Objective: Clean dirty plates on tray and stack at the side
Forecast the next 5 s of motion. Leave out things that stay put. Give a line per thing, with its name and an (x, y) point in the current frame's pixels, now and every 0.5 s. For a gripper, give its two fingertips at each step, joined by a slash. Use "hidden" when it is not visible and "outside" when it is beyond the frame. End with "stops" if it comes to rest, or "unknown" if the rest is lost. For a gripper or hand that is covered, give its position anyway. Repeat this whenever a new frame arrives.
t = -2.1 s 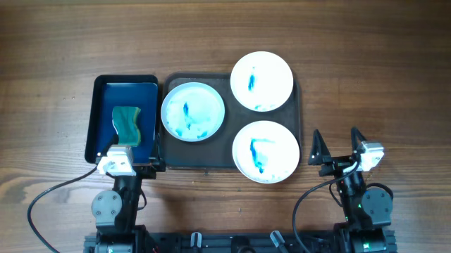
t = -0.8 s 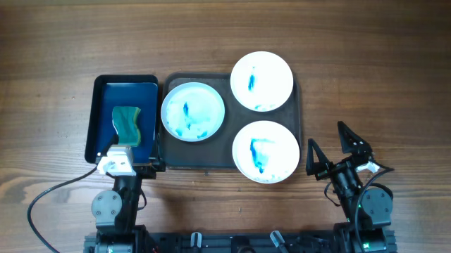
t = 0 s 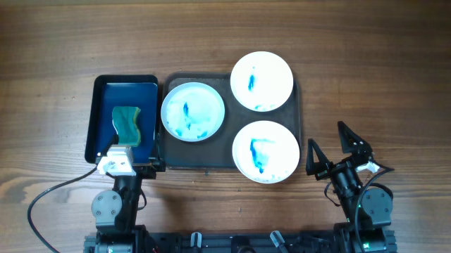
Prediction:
robot's left gripper: (117, 134)/(155, 134) (119, 134)/(156, 135) (120, 134)/(157, 135) (120, 134)/(157, 135) (120, 133)/(158, 135) (121, 124)/(159, 126) (133, 112)/(167, 104) (130, 116)/(162, 103) (109, 124)/(144, 111) (104, 128)/(137, 114) (105, 126)/(139, 114)
robot's right gripper: (339, 122)/(311, 139) (346, 121)/(317, 137) (348, 121)/(319, 136) (348, 121)/(319, 136) (350, 119)/(345, 125) (327, 98)/(360, 105) (317, 69)/(355, 78) (269, 92)/(299, 93) (222, 114)/(234, 112) (221, 113)/(226, 113) (224, 114)/(225, 114)

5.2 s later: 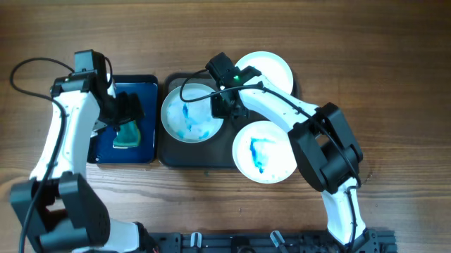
green and yellow sponge: (126, 126) (126, 126) (128, 127) (149, 111) (176, 111) (192, 121) (193, 123) (191, 120) (188, 117) (189, 128) (207, 121)
white plate with blue streak and spots: (192, 112) (192, 113) (192, 113) (195, 115) (198, 115) (198, 116) (197, 117) (194, 119) (192, 120) (192, 125) (192, 120)
robot's left gripper: (106, 126)/(139, 115) (117, 129)/(140, 121) (129, 130)/(129, 130) (130, 105)/(131, 105) (179, 112)/(179, 112) (191, 123)/(191, 123) (187, 122)/(187, 122) (194, 113)/(194, 113) (183, 118)/(184, 118) (191, 132)/(191, 132) (206, 120)/(207, 120)

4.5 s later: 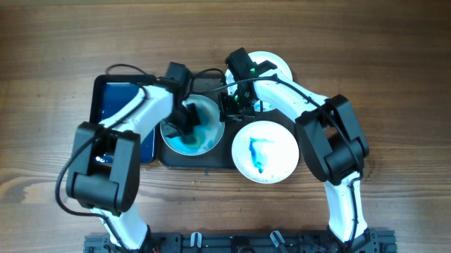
green and yellow sponge: (189, 128) (207, 121) (182, 127) (181, 125) (188, 125) (189, 120) (154, 109) (137, 105) (137, 105) (137, 106) (161, 99)
white plate with blue streak and spots: (192, 125) (192, 120) (192, 126) (191, 125) (191, 125) (191, 122) (194, 122) (200, 114) (208, 97) (213, 89) (293, 86)
robot's left gripper: (191, 132)/(191, 132) (206, 120)/(207, 120) (180, 130)/(180, 130) (201, 114)/(201, 114) (188, 130)/(188, 130) (194, 115)/(194, 115) (152, 103)/(152, 103) (135, 105)/(135, 105) (135, 106)/(136, 106) (135, 106)/(136, 106) (162, 99)/(163, 99)
robot's right gripper: (222, 120)/(222, 120) (222, 119)/(222, 119) (221, 120)/(222, 120) (221, 120)/(222, 120) (221, 120)/(221, 120) (221, 119)/(221, 119) (222, 120)/(222, 120) (237, 98)/(238, 98) (239, 84)/(239, 83) (233, 88)/(233, 88) (304, 81)/(304, 81)

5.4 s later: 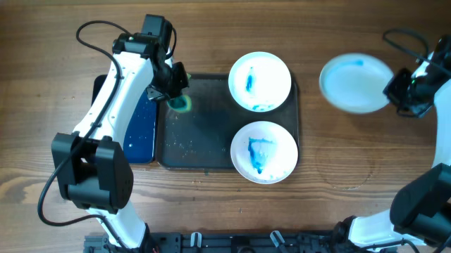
green and yellow sponge: (180, 94) (183, 93) (183, 94) (183, 95) (183, 95) (183, 95) (183, 95) (183, 95) (183, 111) (183, 128) (195, 126)
white plate with blue streak and spots: (357, 83) (339, 109) (335, 111) stops
white plate with large blue smear: (264, 153) (264, 153) (264, 153) (264, 153) (265, 154) (245, 148) (197, 127) stops
robot's left gripper: (179, 93)/(180, 93) (182, 92)/(182, 92) (182, 93)/(182, 93) (182, 94)/(182, 94) (182, 94)/(182, 94) (182, 94)/(182, 94) (182, 94)/(182, 94) (182, 94)/(182, 94) (181, 97)/(181, 97) (182, 129)/(182, 129) (202, 130)/(202, 130)
robot's right gripper: (388, 100)/(388, 100) (361, 128)/(365, 131) (334, 114)/(340, 118) (299, 157)/(305, 158) (298, 157)/(300, 158) (289, 147)/(289, 147) (229, 133)/(229, 133) (219, 120)/(233, 118) (224, 123)/(224, 123) (227, 128)/(227, 128) (227, 127)/(227, 127)

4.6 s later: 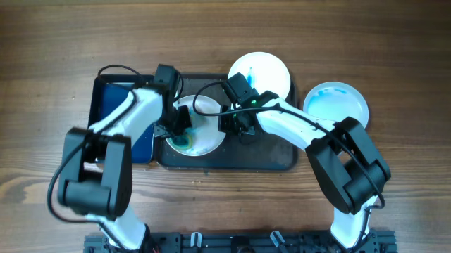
green and yellow sponge: (183, 131) (199, 124) (199, 136) (184, 130) (190, 123) (203, 118) (202, 135) (178, 117) (162, 102) (166, 103) (166, 103)
white plate with large blue smear: (195, 125) (195, 124) (195, 124) (193, 128) (192, 129) (192, 128) (191, 131) (197, 128) (211, 121) (224, 115) (221, 113)
robot's left gripper: (183, 133)/(183, 133) (200, 123)/(201, 123) (202, 140)/(202, 140) (179, 121)/(179, 121) (207, 144)/(207, 144) (184, 120)/(184, 120) (200, 143)/(201, 143) (163, 103)/(164, 103) (160, 102)/(160, 102) (164, 103)/(164, 102) (164, 103)/(164, 102)
robot's right gripper: (227, 128)/(227, 128) (227, 126)/(227, 126) (227, 126)/(227, 126) (227, 126)/(227, 126) (224, 127)/(224, 128) (224, 127)/(224, 127) (223, 128)/(223, 128) (223, 128)/(223, 128) (250, 113)/(250, 112) (252, 107)/(252, 107) (243, 103)/(243, 103)

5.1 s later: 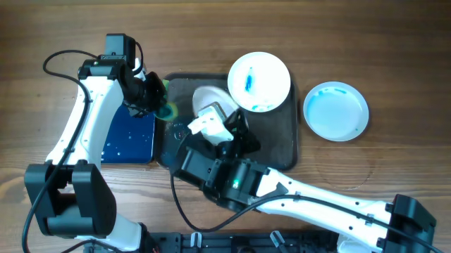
green and yellow sponge: (166, 103) (171, 103) (173, 103) (173, 103) (173, 103) (173, 103) (173, 103) (174, 102) (176, 102) (182, 115) (195, 128)
white plate with large blue smear: (220, 112) (310, 76) (333, 99) (335, 111) stops
white plate with short blue streak: (259, 82) (259, 82) (259, 82) (259, 82) (259, 82) (259, 82) (257, 82) (232, 105) (216, 119) (207, 126) (202, 131)
robot's left gripper: (164, 102)/(164, 102) (169, 103)/(169, 103) (171, 103)/(171, 103) (171, 103)/(171, 102) (171, 103)/(171, 103) (171, 103)/(171, 103) (171, 103)/(171, 103) (172, 103)/(173, 103) (173, 101)/(173, 101) (183, 118)/(184, 118) (191, 131)/(191, 131)
robot's right gripper: (240, 112)/(240, 112) (350, 89)/(350, 89) (360, 119)/(360, 119) (360, 133)/(365, 137) (289, 67)/(311, 70) (282, 85)/(294, 87) (286, 89)/(287, 89) (248, 118)/(252, 118) (244, 115)/(248, 114) (237, 124)/(237, 124) (231, 129)/(231, 129)

